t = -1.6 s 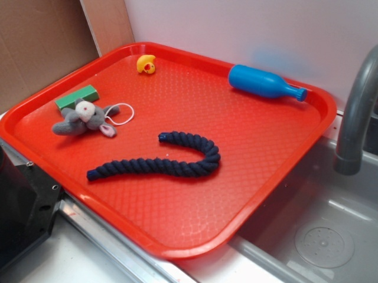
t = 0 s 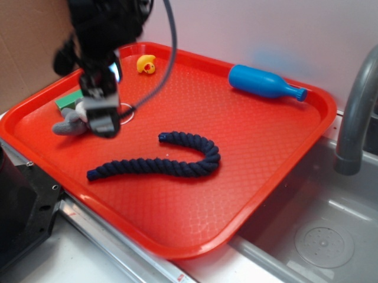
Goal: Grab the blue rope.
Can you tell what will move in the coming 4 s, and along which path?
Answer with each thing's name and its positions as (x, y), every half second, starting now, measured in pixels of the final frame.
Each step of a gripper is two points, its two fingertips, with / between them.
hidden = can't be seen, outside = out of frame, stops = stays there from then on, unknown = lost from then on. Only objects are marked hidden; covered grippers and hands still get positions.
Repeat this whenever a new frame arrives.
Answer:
dark blue rope: (170, 160) (170, 160) (170, 160) (170, 161) (171, 153) (172, 144) (131, 64) (122, 14) (138, 6)
robot's right gripper: (120, 89)/(119, 126) (132, 112)/(133, 146) (134, 137)/(133, 172) (125, 153)/(124, 187) (121, 160)/(122, 180) (121, 150)/(123, 164) (89, 43)/(101, 46) outside outside

